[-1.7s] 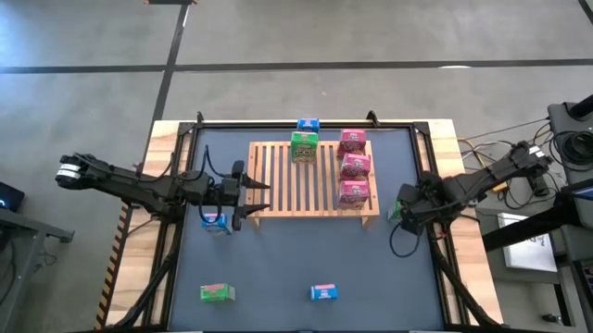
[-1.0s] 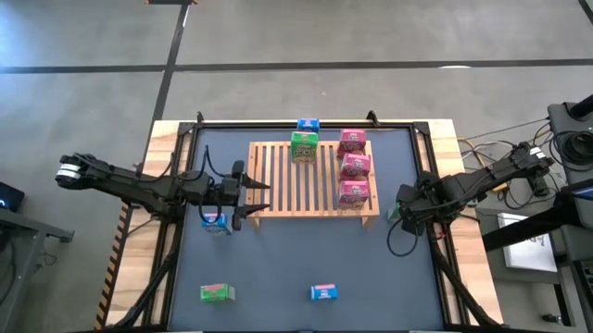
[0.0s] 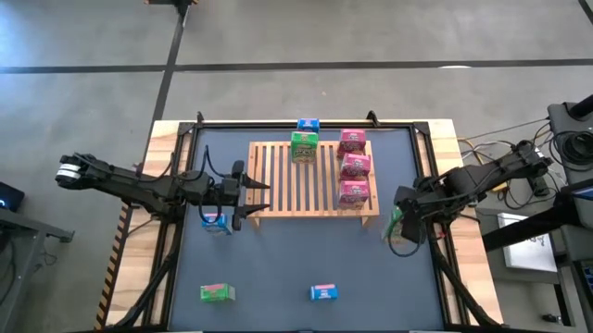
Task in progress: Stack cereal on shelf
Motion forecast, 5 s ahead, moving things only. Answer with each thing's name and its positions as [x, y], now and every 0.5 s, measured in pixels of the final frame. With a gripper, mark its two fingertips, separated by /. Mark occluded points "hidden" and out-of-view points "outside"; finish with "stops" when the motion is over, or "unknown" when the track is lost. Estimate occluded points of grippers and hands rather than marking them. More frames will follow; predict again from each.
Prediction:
green cereal box: [397, 228] [387, 256] [364, 277] [334, 269] [316, 235] [301, 196] [301, 187] [303, 183] [304, 182] stops
robot's left gripper: [271, 188]/[270, 204] [271, 189]/[270, 205] [273, 195]/[271, 210] [276, 197]/[274, 213] [271, 196]/[270, 212] [271, 196]/[270, 211] [275, 181]/[276, 197] [291, 175]/[295, 197] [296, 173]/[301, 194] [297, 178]/[300, 190] [296, 176]/[299, 188]
robot's right gripper: [402, 223]/[404, 214] [393, 250]/[394, 241] [370, 270]/[369, 259] [343, 264]/[340, 252] [320, 236]/[318, 224] [314, 192]/[314, 181] [312, 181]/[313, 170] [312, 180]/[313, 170] [312, 180]/[313, 170] [312, 181]/[312, 170] [312, 181]/[313, 162]

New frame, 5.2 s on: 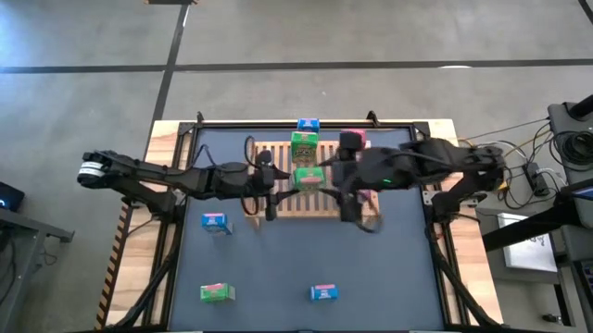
green cereal box: [309, 179] [302, 178] [307, 168] stops
robot's left gripper: [297, 178]/[299, 190] [296, 175]/[297, 187] [301, 167]/[302, 178] [304, 166]/[305, 177] [302, 166]/[303, 177] [302, 165]/[304, 176] [304, 167]/[305, 177] [304, 166]/[305, 177] [303, 167]/[304, 180] [296, 167]/[298, 183] [269, 190]/[268, 208]
robot's right gripper: [319, 187]/[319, 167] [343, 224]/[339, 202] [380, 225]/[375, 203] [387, 222]/[382, 200] [386, 223]/[381, 202] stops

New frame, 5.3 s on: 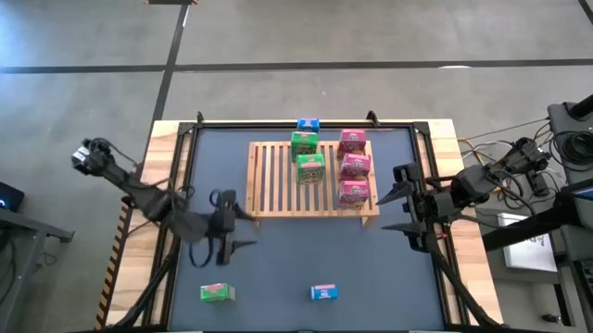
green cereal box: [218, 292] hidden hidden [218, 292] [218, 292] [218, 292] [218, 292] [231, 275] [254, 245] [276, 216] [288, 206]
robot's left gripper: [258, 221]/[258, 241] [244, 268]/[243, 289] [213, 289]/[215, 310] [211, 281]/[212, 301] [215, 280]/[215, 299] [216, 283]/[216, 302] [216, 289]/[216, 303] [224, 276]/[224, 289] [265, 232]/[264, 245] [275, 207]/[274, 220] [292, 190]/[291, 203]
robot's right gripper: [380, 227]/[376, 206] [371, 233]/[366, 212] [357, 242]/[352, 222] [360, 242]/[354, 221] [359, 242]/[353, 221] [359, 242]/[353, 222] [359, 243]/[353, 222] [360, 242]/[354, 221] [367, 236]/[362, 215] [365, 232]/[360, 212] [364, 231]/[360, 211]

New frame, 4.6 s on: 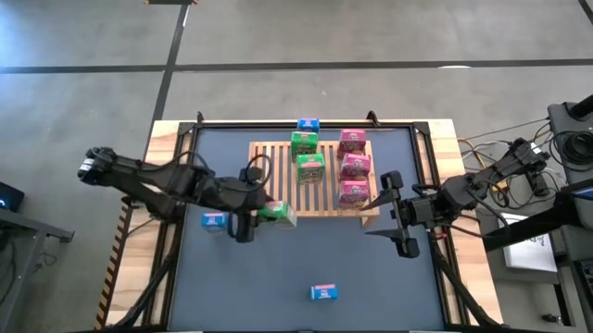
green cereal box: [278, 214] [290, 204] [302, 194] [308, 192] stops
robot's left gripper: [277, 204]/[276, 217] [296, 189]/[295, 202] [306, 185]/[305, 198] [309, 184]/[308, 196] [307, 183]/[307, 195] [307, 181]/[307, 197] [299, 179]/[299, 196] [278, 143]/[281, 160] [272, 140]/[274, 149] [276, 147]/[278, 152] [286, 149]/[287, 155]
robot's right gripper: [365, 231]/[360, 211] [364, 231]/[360, 211] [364, 232]/[359, 212] [363, 232]/[359, 212] [363, 232]/[358, 212] [363, 232]/[358, 212] [363, 233]/[358, 213] [363, 232]/[358, 213] [363, 232]/[358, 213] [358, 226]/[354, 207] [354, 223]/[353, 204]

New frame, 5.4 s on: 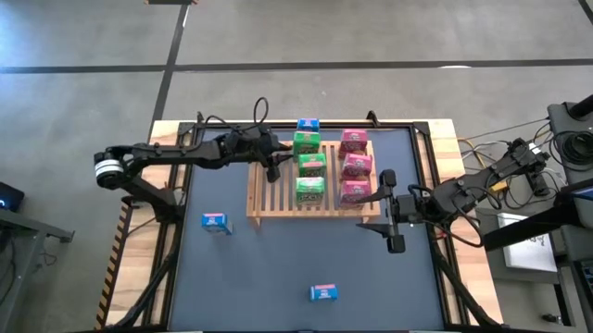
robot's left gripper: [292, 150]/[293, 156] [293, 150]/[294, 155] [278, 149]/[279, 155] [246, 164]/[247, 169] [239, 187]/[239, 193] [242, 193]/[242, 200] [248, 197]/[248, 204] stops
robot's right gripper: [354, 223]/[353, 204] [354, 223]/[352, 204] [354, 223]/[352, 204] [355, 224]/[352, 205] [356, 246]/[353, 227] [351, 297]/[348, 279] [340, 304]/[339, 287] [346, 294]/[344, 279] [332, 299]/[331, 281] [327, 305]/[325, 281] [314, 304]/[317, 279]

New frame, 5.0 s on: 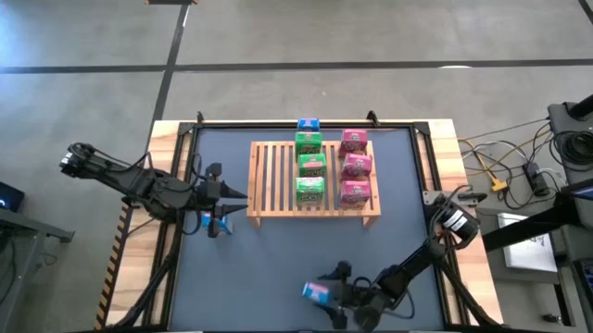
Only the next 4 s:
blue cereal box: [316, 292] [317, 285] [316, 273] [314, 260] [314, 249] [311, 244] [310, 244] stops
robot's left gripper: [248, 198]/[248, 205] [248, 198]/[249, 205] [250, 202]/[250, 211] [263, 210]/[260, 229] [277, 213]/[276, 233] [287, 219]/[285, 240] [302, 228]/[298, 258] [313, 233]/[310, 259] [310, 240]/[309, 252]
robot's right gripper: [314, 304]/[317, 279] [316, 294]/[319, 279] [316, 291]/[317, 279] [309, 269]/[312, 256] [308, 256]/[311, 243] [305, 253]/[309, 239] [305, 253]/[308, 240] stops

